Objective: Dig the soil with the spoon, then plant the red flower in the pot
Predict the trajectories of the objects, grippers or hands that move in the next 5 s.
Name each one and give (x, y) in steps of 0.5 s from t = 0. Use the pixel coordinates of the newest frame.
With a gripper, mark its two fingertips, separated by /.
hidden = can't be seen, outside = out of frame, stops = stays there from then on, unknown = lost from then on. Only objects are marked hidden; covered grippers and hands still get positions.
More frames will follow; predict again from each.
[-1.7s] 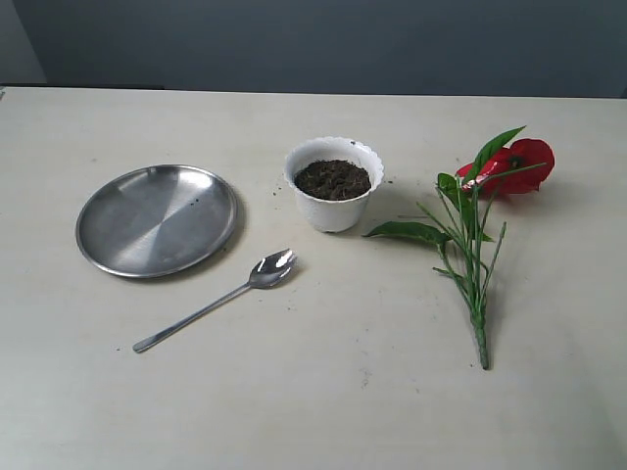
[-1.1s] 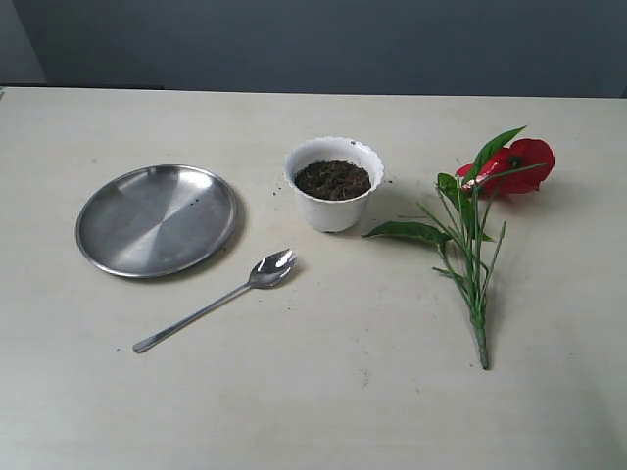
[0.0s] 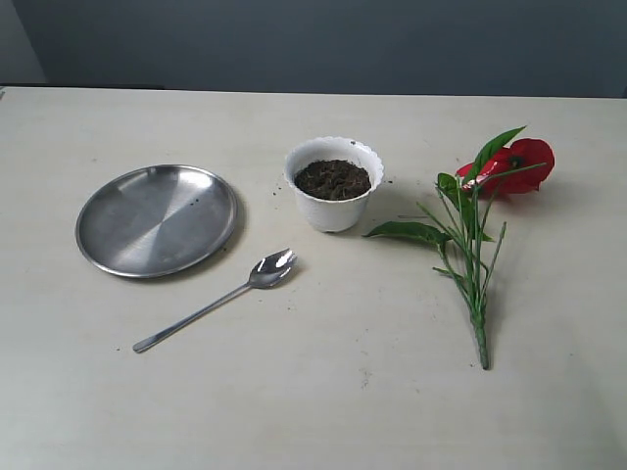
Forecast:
black robot gripper: outside outside (86, 78)/(129, 15) outside outside outside outside outside (202, 263)/(206, 247) (218, 291)/(205, 275) (233, 319)/(204, 303)

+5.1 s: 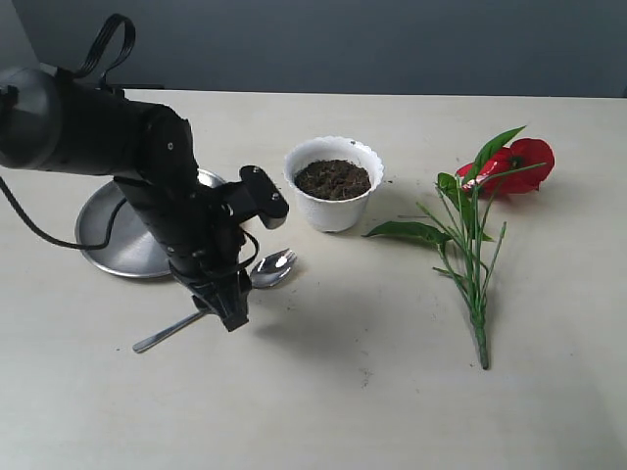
long metal spoon: (221, 302) (221, 302) (221, 301) (220, 295) (223, 267) (222, 226) (212, 165) (203, 103) (218, 60) (218, 60) (212, 58)
black robot gripper: (233, 319)/(204, 303) (241, 309)/(216, 292) (242, 309)/(219, 294) (238, 294)/(230, 285) (240, 263)/(231, 255) (235, 222)/(228, 214) (221, 166)/(217, 155) (207, 109)/(206, 97) (219, 67)/(219, 54) (221, 67)/(221, 54) (216, 64)/(217, 52)

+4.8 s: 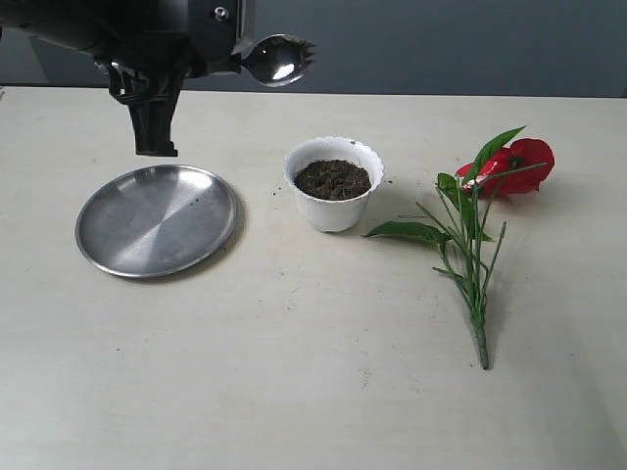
long metal spoon: (214, 63) (209, 50) (204, 37) (222, 29) (291, 49) (323, 70) (341, 81) (352, 87) (345, 86) (338, 89) (334, 94)
black robot gripper: (218, 69)/(218, 56) (213, 58)/(217, 47) (208, 47)/(216, 37) (218, 42)/(229, 39) (286, 60)/(297, 60) (317, 80)/(328, 80) (335, 90)/(347, 91) (345, 96)/(357, 98) (339, 96)/(351, 97) (332, 99)/(344, 99) (328, 104)/(340, 104)

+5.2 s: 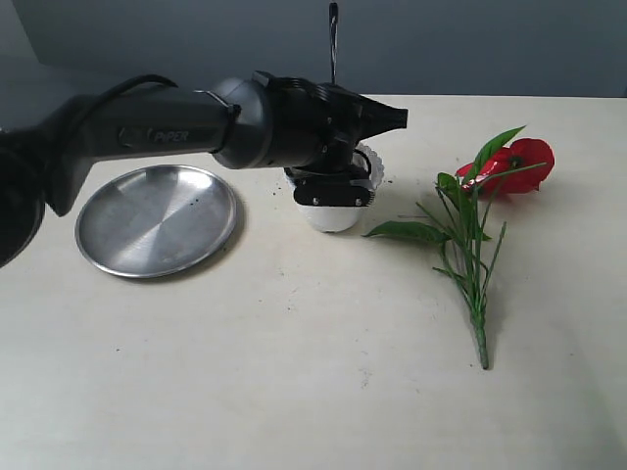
long metal spoon: (333, 97) (330, 113) (333, 113) (335, 113) (335, 108) (332, 114) (331, 127) (332, 130) (334, 118) (344, 113) (343, 127)
white pot of soil: (333, 183) (333, 183) (331, 190) (329, 197) (328, 199) (328, 199) (328, 199) (331, 203) (337, 208) stops
black robot gripper: (327, 107)/(339, 107) (324, 121)/(336, 121) (327, 121)/(338, 122) (329, 121)/(340, 122) (328, 117)/(340, 117) (327, 122)/(338, 122) (325, 136)/(336, 136) (326, 138)/(338, 139) (327, 127)/(339, 128) (337, 122)/(349, 123) (337, 135)/(349, 136)

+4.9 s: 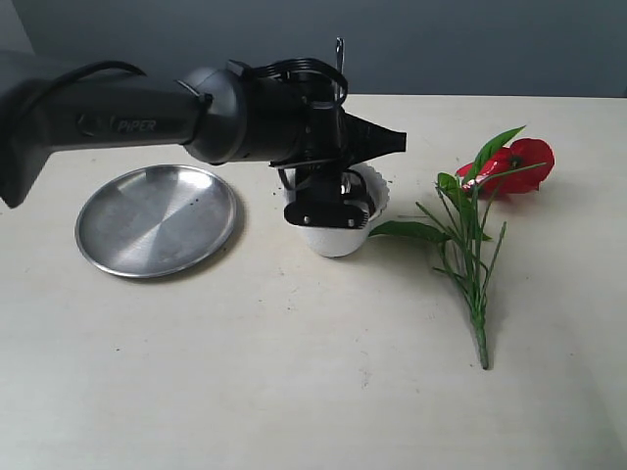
long metal spoon: (342, 127) (346, 124) (350, 120) (359, 113) (353, 122) (354, 132) (356, 117) (357, 96) (367, 98) (333, 103) (313, 125)
black robot gripper: (336, 136)/(348, 136) (340, 133)/(352, 133) (344, 129)/(355, 130) (352, 123)/(364, 124) (346, 131)/(358, 132) (347, 141)/(359, 142) (349, 127)/(361, 127) (351, 106)/(363, 106) (362, 109)/(373, 108) (334, 115)/(344, 108) (323, 131)/(323, 120)

